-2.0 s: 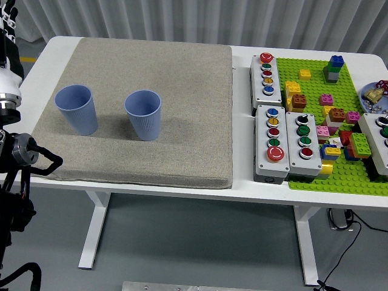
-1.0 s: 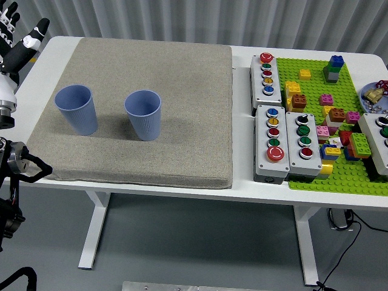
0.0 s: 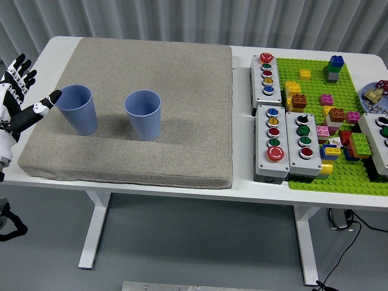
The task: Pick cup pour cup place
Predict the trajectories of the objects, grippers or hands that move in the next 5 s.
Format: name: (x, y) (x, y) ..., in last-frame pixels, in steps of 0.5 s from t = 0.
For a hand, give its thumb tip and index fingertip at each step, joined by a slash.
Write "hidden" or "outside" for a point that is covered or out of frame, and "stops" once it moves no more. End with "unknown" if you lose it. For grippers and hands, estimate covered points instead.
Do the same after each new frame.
left robot hand: (59, 92)/(23, 56) (61, 107)/(27, 76) (75, 122)/(43, 94) (85, 132)/(55, 105) (87, 131)/(57, 105) (90, 129)/(61, 104) (95, 126)/(64, 104) (96, 121)/(63, 101) (97, 120)/(65, 100) (101, 119)/(69, 98) (99, 115)/(69, 97)
right robot hand: (313, 290)/(316, 281) (311, 289)/(315, 281) (310, 289)/(313, 280) (307, 289)/(311, 281) (307, 289)/(311, 280) (306, 287)/(310, 279) (306, 286)/(310, 277) (306, 284)/(311, 275) stops

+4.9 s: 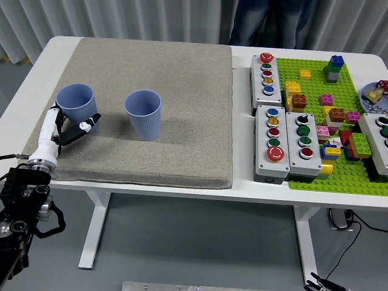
blue ribbed plastic cup: (79, 109) (80, 108) (80, 108) (79, 109) (80, 109) (81, 108) (82, 104) (85, 101) (87, 95) (94, 76) (109, 81)
left robot hand: (99, 115)/(69, 97) (101, 114)/(71, 96) (101, 113)/(73, 96) (98, 112)/(74, 96) (98, 110)/(75, 94) (99, 109)/(76, 93) (101, 106)/(78, 89) (105, 104)/(81, 86) (107, 100)/(83, 79) (113, 89)/(88, 57) (125, 97)/(108, 57)

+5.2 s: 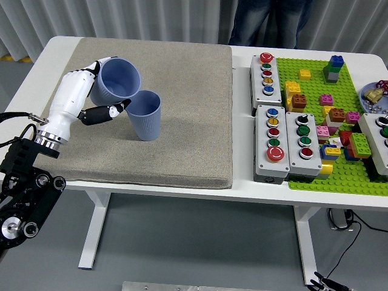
blue ribbed plastic cup: (115, 83) (111, 78) (111, 75) (108, 71) (110, 74) (113, 78) (112, 77) (115, 76) stops
left robot hand: (129, 101)/(116, 58) (125, 98)/(114, 53) (123, 95)/(117, 50) (119, 92)/(115, 45) (120, 94)/(119, 49) (121, 97)/(122, 52) (120, 97)/(121, 52) (122, 96)/(124, 51) stops

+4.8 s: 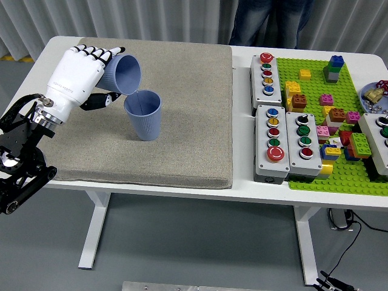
blue ribbed plastic cup: (114, 75) (113, 75) (113, 75) (112, 75) (113, 81) (114, 83) (115, 82) (116, 81) (115, 78) stops
left robot hand: (121, 93)/(124, 49) (121, 94)/(123, 50) (120, 94)/(122, 50) (119, 93)/(121, 50) (120, 99)/(123, 57) (120, 101)/(125, 59) (121, 100)/(125, 59) (122, 99)/(127, 58) (121, 96)/(125, 55) stops

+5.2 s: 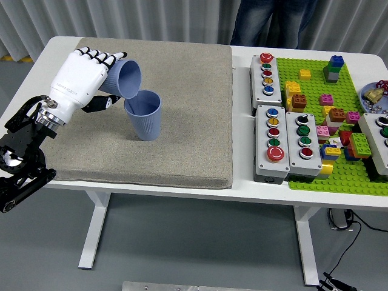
blue ribbed plastic cup: (116, 78) (115, 79) (115, 79) (118, 80) (117, 75) (115, 71) (101, 62) (83, 64) (76, 86) (81, 105) (88, 112)
left robot hand: (121, 96)/(126, 55) (121, 98)/(125, 56) (121, 97)/(125, 56) (123, 99)/(130, 56) (122, 94)/(128, 51) (121, 91)/(125, 46) (113, 80)/(104, 39) (100, 75)/(79, 45) (95, 89)/(72, 70) (99, 106)/(77, 90) (106, 114)/(85, 95)

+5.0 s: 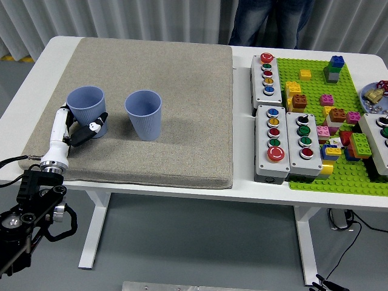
left robot hand: (106, 114)/(85, 95) (109, 115)/(77, 89) (104, 114)/(73, 88) (93, 114)/(60, 86) (79, 96)/(48, 71) (62, 51)/(40, 37) outside outside outside outside outside

